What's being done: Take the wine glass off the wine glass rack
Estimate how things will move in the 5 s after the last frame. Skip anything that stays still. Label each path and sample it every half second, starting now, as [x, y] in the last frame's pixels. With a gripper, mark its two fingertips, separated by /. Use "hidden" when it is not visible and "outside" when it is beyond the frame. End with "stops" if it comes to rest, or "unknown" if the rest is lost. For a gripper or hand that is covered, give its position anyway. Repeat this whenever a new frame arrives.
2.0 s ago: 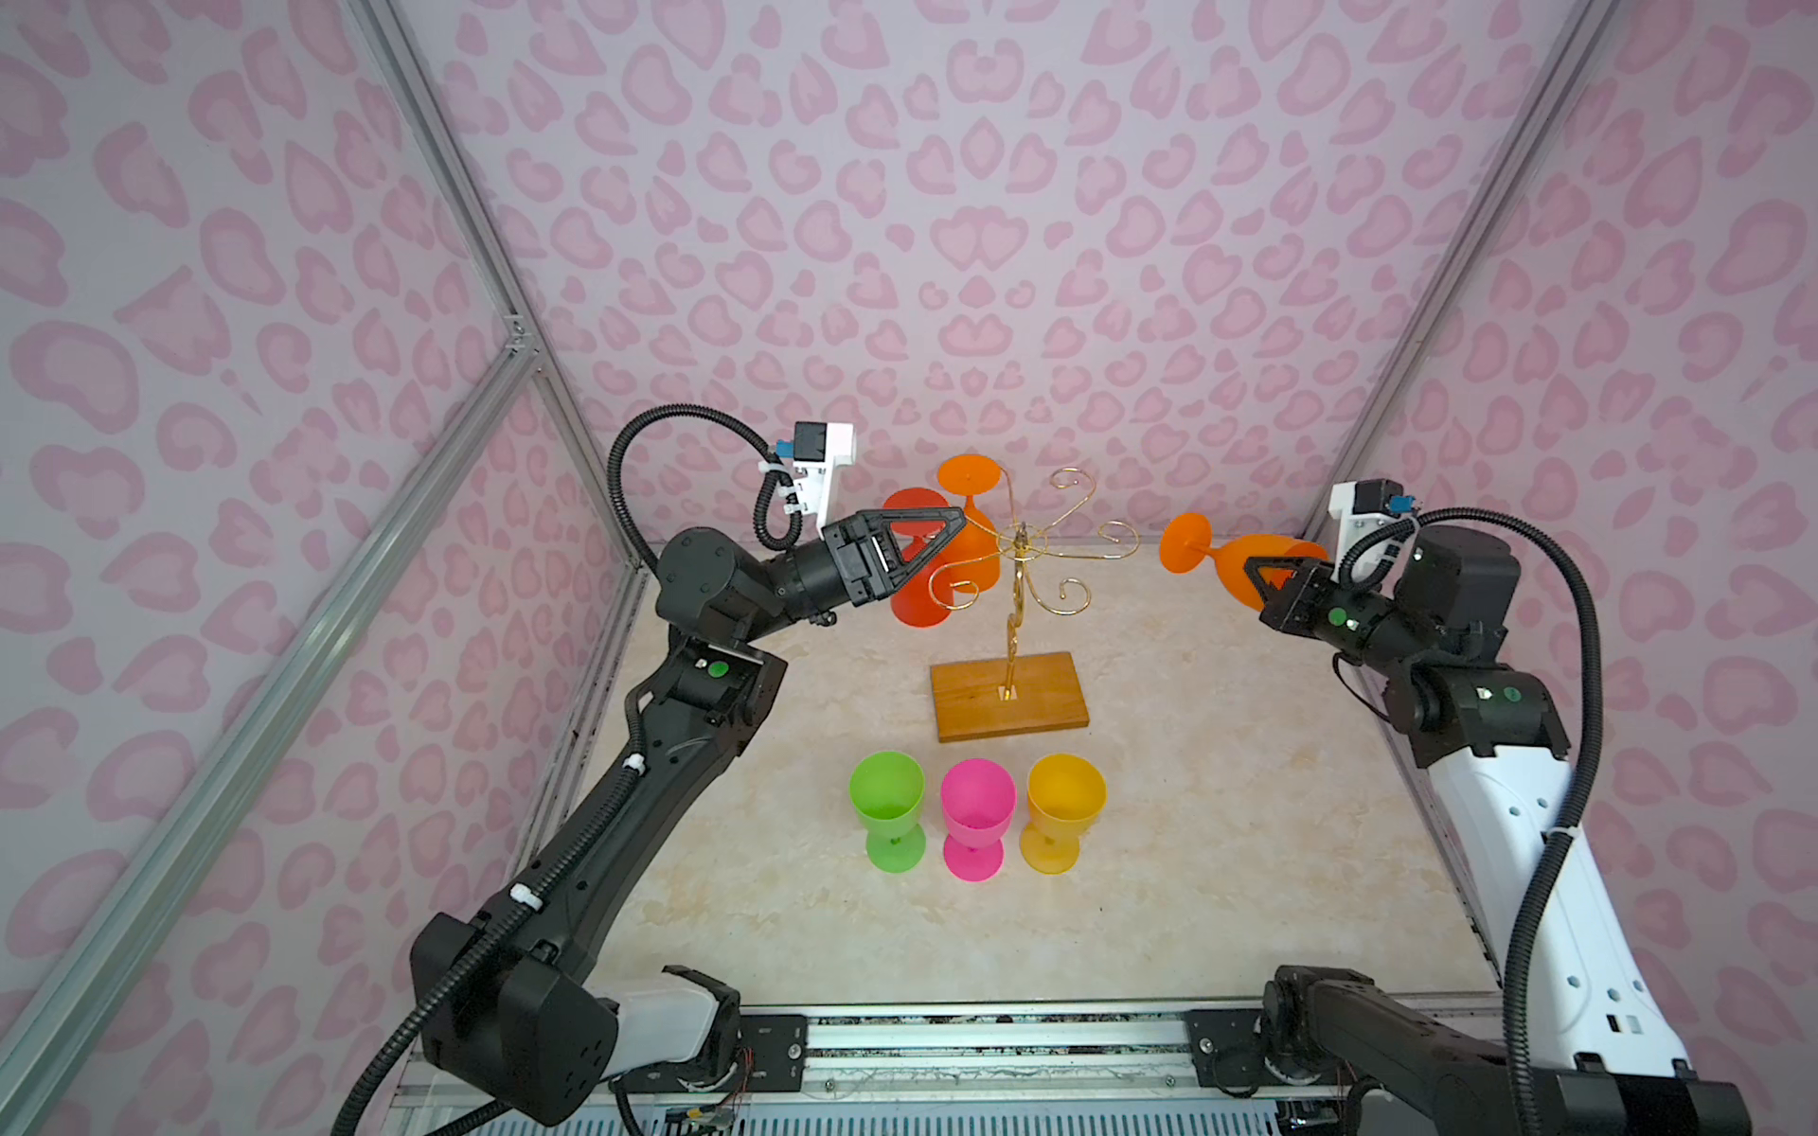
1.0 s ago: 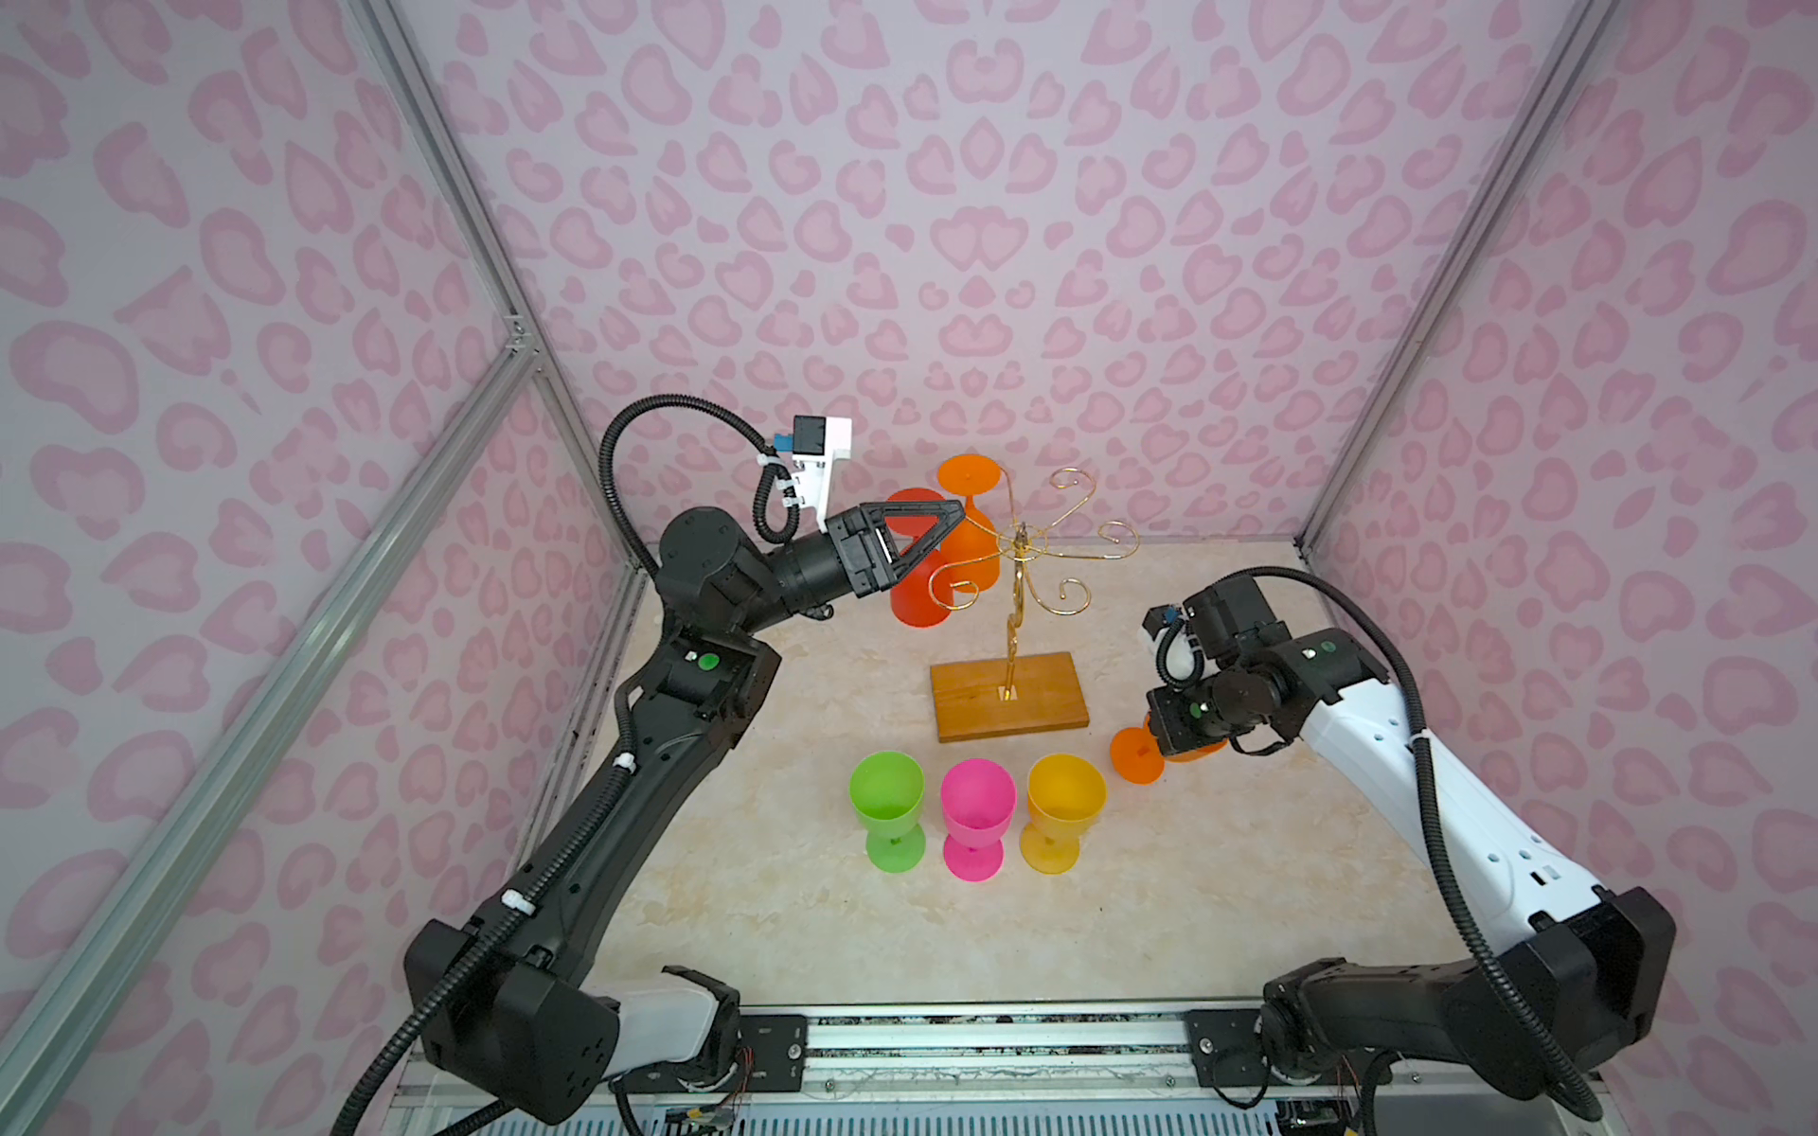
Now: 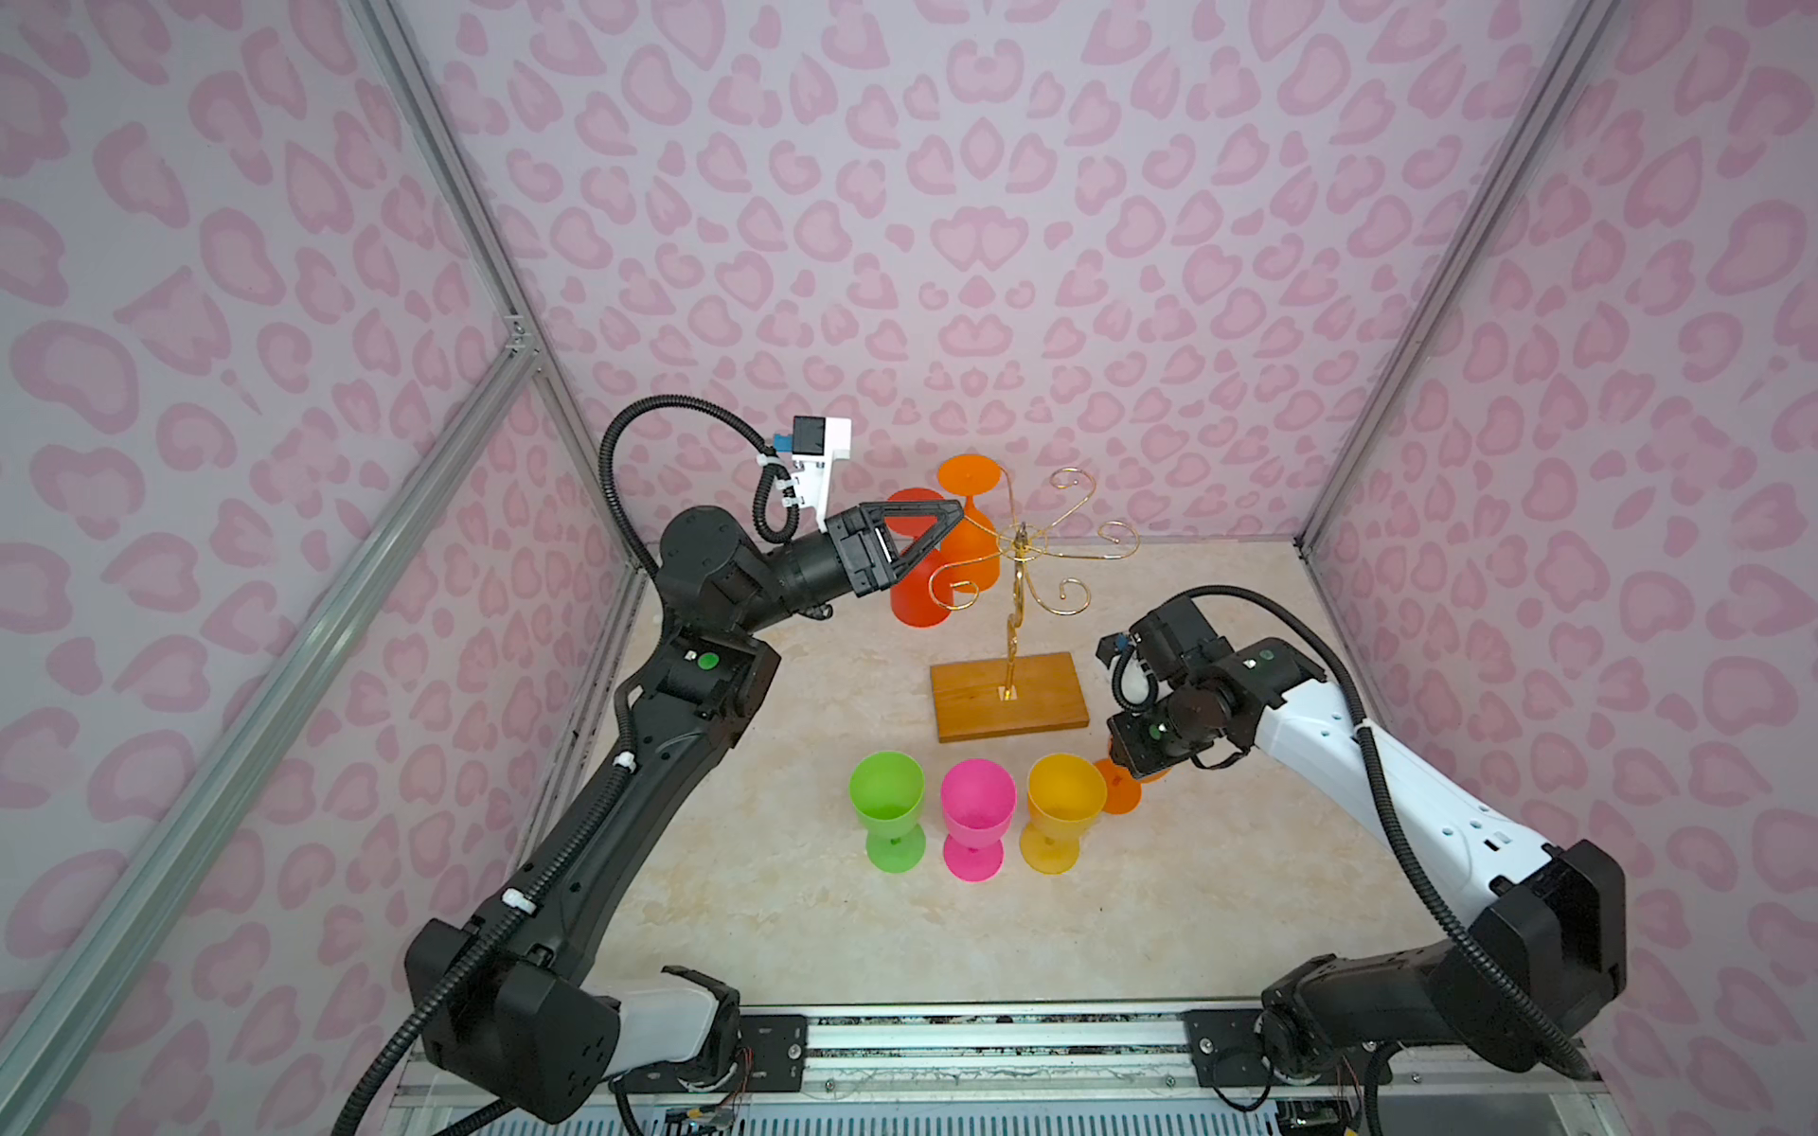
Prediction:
robot's left gripper: [950, 511]/[959, 509] [950, 514]/[960, 512] [908, 503]/[920, 495] [862, 515]/[881, 497] [875, 514]/[891, 496] [893, 511]/[903, 499] [898, 508]/[902, 503] [898, 498]/[899, 495] [903, 491]/[904, 489] [920, 491]/[921, 490] [930, 503]/[931, 501]
robot's right gripper: [1113, 758]/[1123, 755] [1102, 751]/[1122, 743] [1137, 707]/[1159, 703] [1209, 655]/[1232, 658] [1229, 644]/[1250, 650] stops

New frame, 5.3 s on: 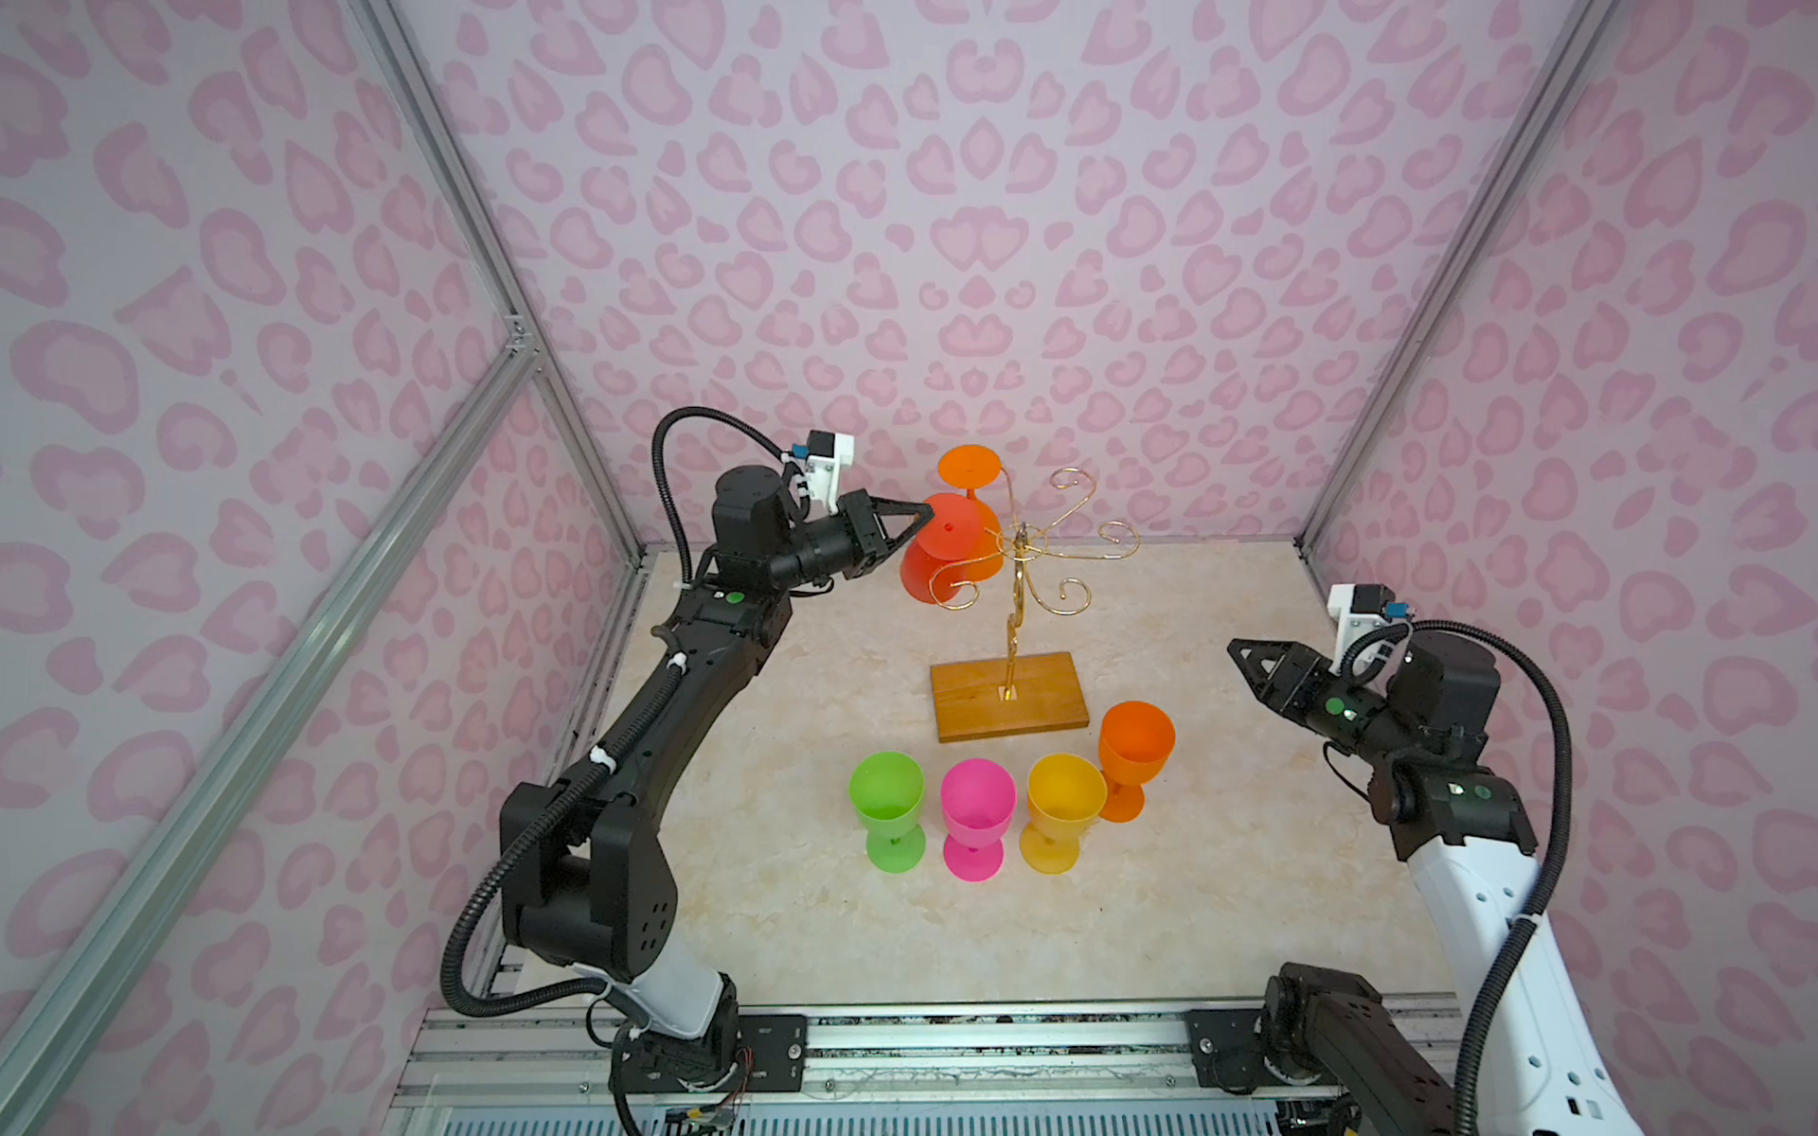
red wine glass: [946, 548] [926, 543] [905, 538] [905, 532] [983, 525] [1043, 526] [1071, 528] [1083, 525] [1089, 523] [1104, 517] [1163, 499]
robot's left gripper: [929, 513]/[930, 511] [911, 541]/[913, 540] [854, 540]/[855, 539] [870, 510]/[871, 510] [938, 498]/[938, 498] [987, 495]/[986, 494] [997, 490]/[994, 489] [997, 481]/[994, 480] [994, 473]/[990, 470] [1004, 474]/[988, 465] [1015, 487]/[985, 470]
robot's right gripper: [1232, 644]/[1248, 653] [1231, 645]/[1247, 654] [1227, 640]/[1242, 649] [1176, 617]/[1188, 620] [1132, 580]/[1141, 576] [1122, 565]/[1124, 559] [1125, 565]/[1124, 557] [1134, 570]/[1130, 561] [1143, 568]/[1140, 563] [1156, 567]/[1155, 566] [1194, 544]/[1194, 543]

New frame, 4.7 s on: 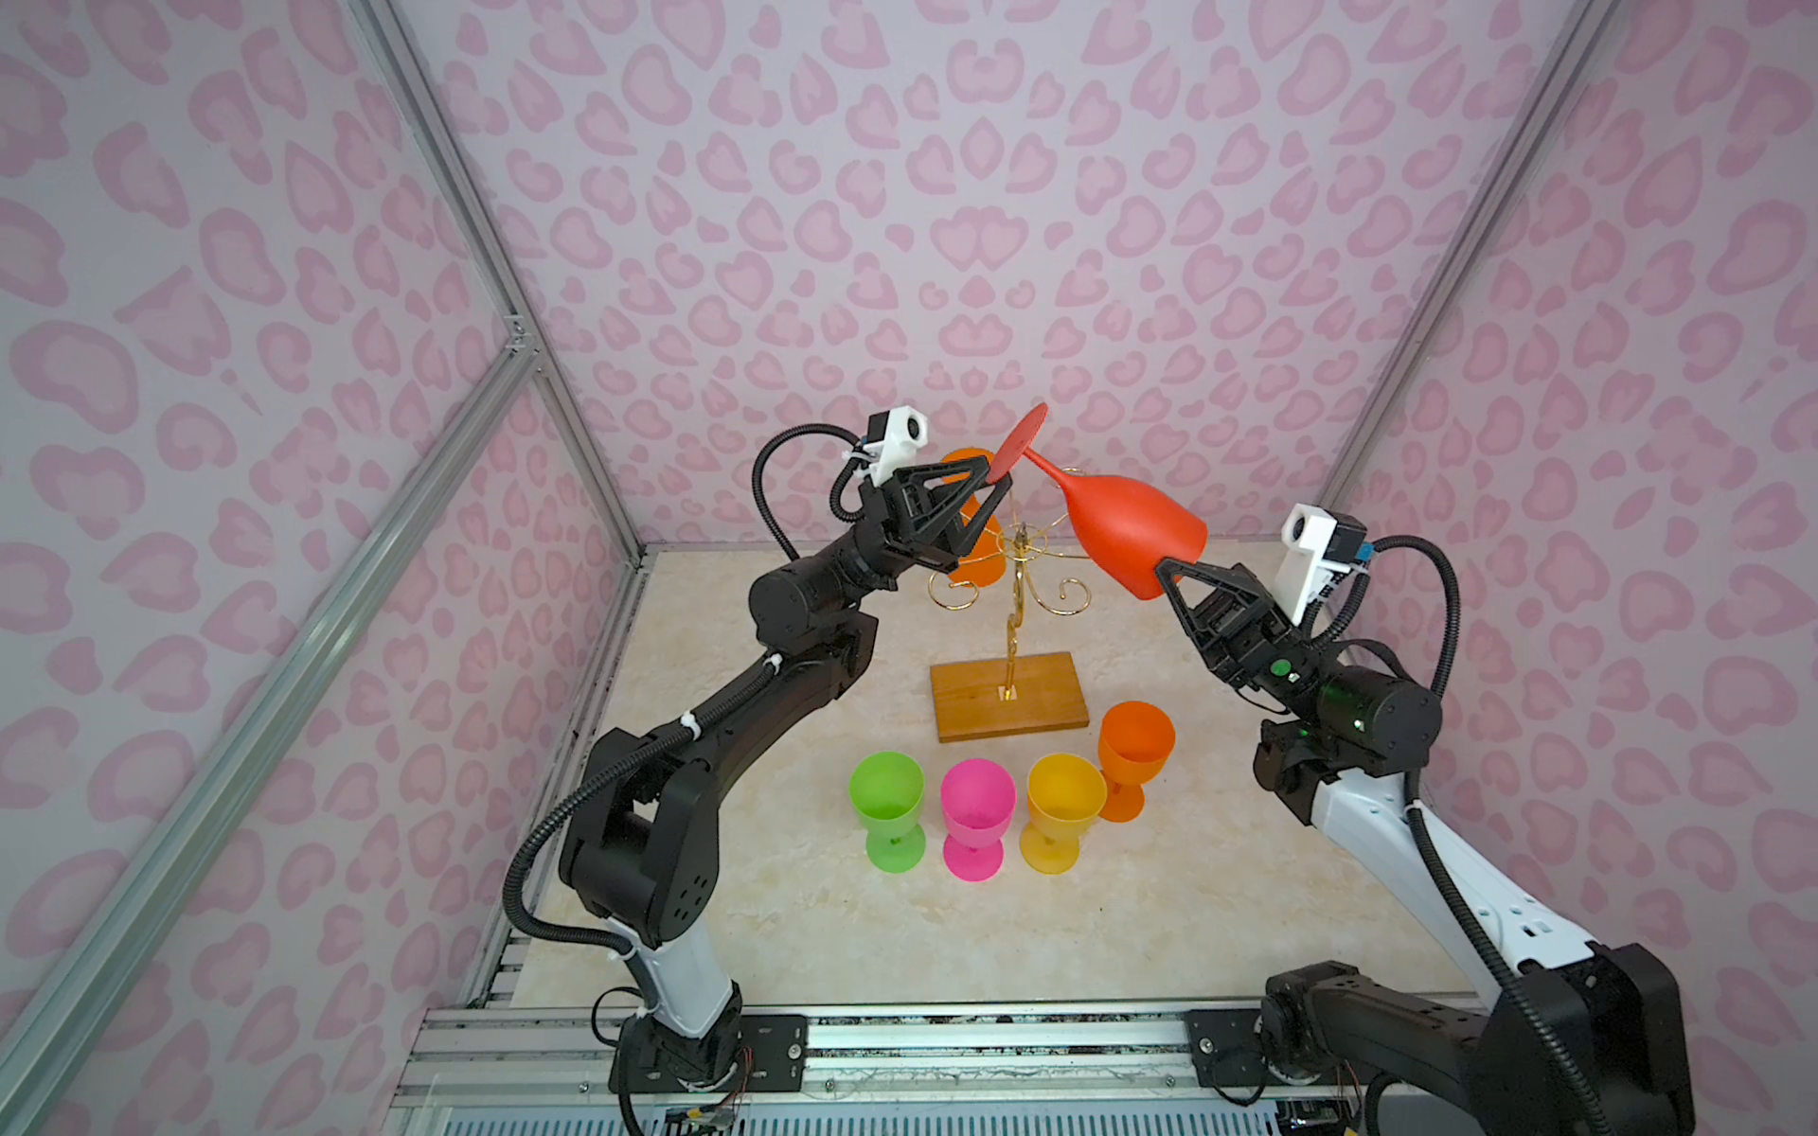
red wine glass: [1114, 514] [1196, 488] [1223, 552] [1231, 610] [1177, 648] [1169, 671] [1164, 673] [1162, 673] [1161, 673] [1157, 668] [1150, 656]
robot's left gripper: [1008, 477]/[986, 465] [1017, 493]/[985, 477] [1016, 502]/[991, 493] [996, 516]/[987, 510] [970, 526]/[976, 524] [964, 531]/[974, 528] stops
robot's right gripper: [1163, 560]/[1163, 560] [1221, 536]/[1221, 535] [1266, 577]/[1267, 577] [1234, 615]/[1235, 615] [1178, 645]/[1179, 645] [1161, 669]/[1162, 669] [1151, 677]/[1152, 677] [1134, 680]/[1144, 679] [1131, 665]/[1145, 663] [1136, 654]/[1150, 652] [1138, 642]/[1151, 641]

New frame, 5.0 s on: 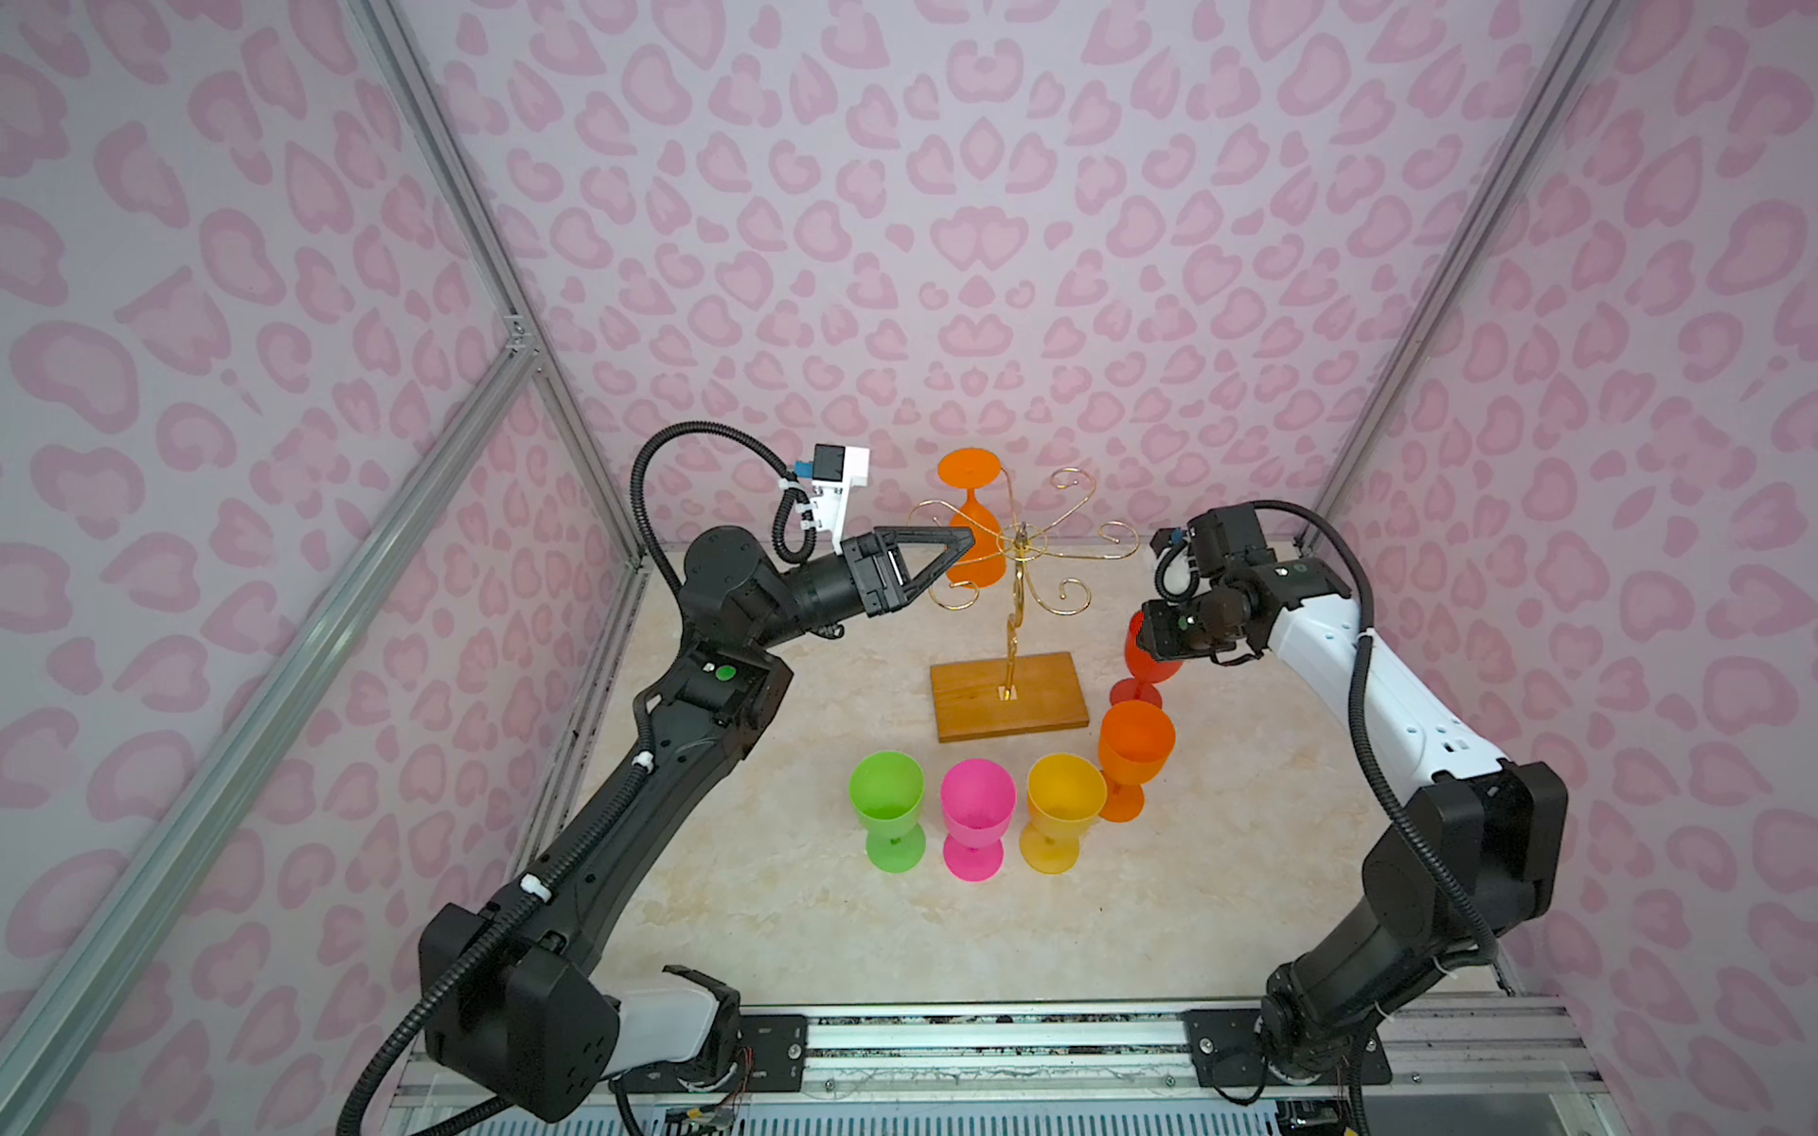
light orange wine glass: [972, 523] [972, 523] [972, 523] [972, 523] [972, 523] [973, 518] [973, 507] [969, 489] [977, 483] [988, 480] [991, 493]
robot's left gripper: [959, 540]/[970, 537] [884, 496]/[902, 485] [884, 451]/[905, 430] [925, 457]/[941, 439] [948, 464]/[959, 452] [953, 465]/[959, 459] [954, 463]/[957, 460] [955, 451]/[956, 450] [959, 444]/[960, 443] [973, 442]/[973, 441] [976, 458]/[977, 457]
robot's right gripper: [1138, 642]/[1151, 641] [1185, 616]/[1199, 617] [1212, 602]/[1226, 604] stops

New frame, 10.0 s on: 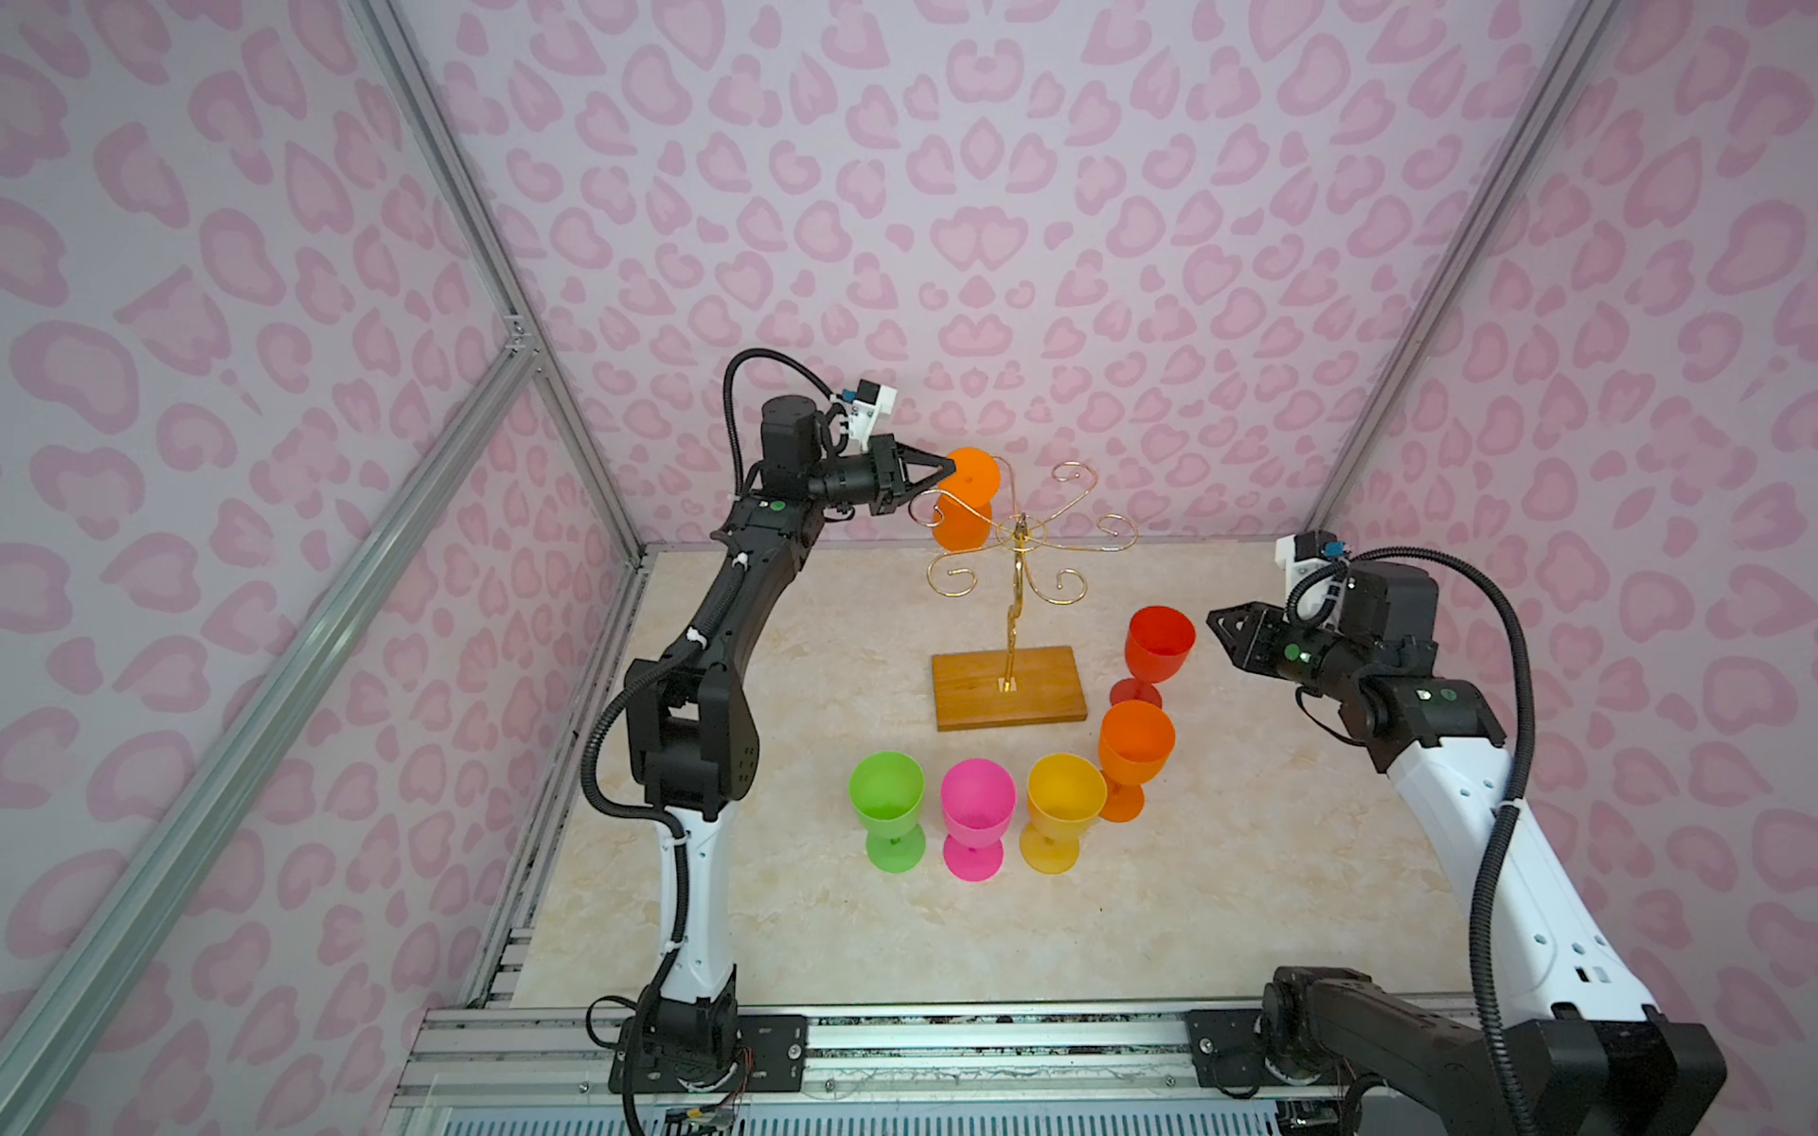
light orange wine glass: [966, 500] [969, 499] [972, 498] [975, 496] [977, 488] [970, 473] [945, 451] [898, 432] [852, 452] [829, 486] [886, 502]
robot's left gripper: [955, 467]/[956, 465] [955, 466]/[956, 465] [957, 463]/[958, 462] [966, 466]/[967, 464] [964, 458]/[964, 457] [958, 442]/[959, 440] [929, 410]/[930, 409] [877, 404]/[877, 403] [828, 430]/[829, 430] [798, 478]/[800, 478] [848, 510]/[847, 511]
robot's right gripper: [1210, 617]/[1223, 620] [1208, 619]/[1221, 622] [1207, 620]/[1220, 624] [1206, 621]/[1219, 624] [1206, 621]/[1218, 624] [1205, 622]/[1218, 626] [1206, 623]/[1218, 626] [1207, 622]/[1220, 625] [1214, 607]/[1227, 610] [1172, 567]/[1180, 566] [1076, 512]/[1082, 509]

